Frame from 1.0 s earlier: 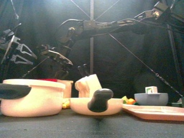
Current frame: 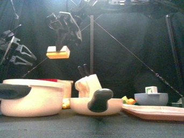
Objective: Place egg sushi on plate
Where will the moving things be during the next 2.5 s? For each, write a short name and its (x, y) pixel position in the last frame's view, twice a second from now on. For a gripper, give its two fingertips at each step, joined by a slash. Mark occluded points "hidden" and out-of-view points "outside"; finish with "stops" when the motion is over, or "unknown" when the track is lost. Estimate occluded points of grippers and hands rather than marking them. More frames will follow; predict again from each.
egg sushi: (58, 52) (76, 54) (95, 55) (116, 62) (140, 76) (148, 94)
robot's left gripper: (29, 62)/(34, 55) (29, 62)/(34, 55) (30, 62)/(35, 55) (35, 57)/(37, 50) (40, 50)/(36, 40) (44, 47)/(37, 35)
robot's right gripper: (64, 41)/(70, 50) (78, 39)/(82, 49) (100, 42)/(104, 54) (130, 55)/(134, 69) (145, 70)/(149, 82) (150, 82)/(154, 93)

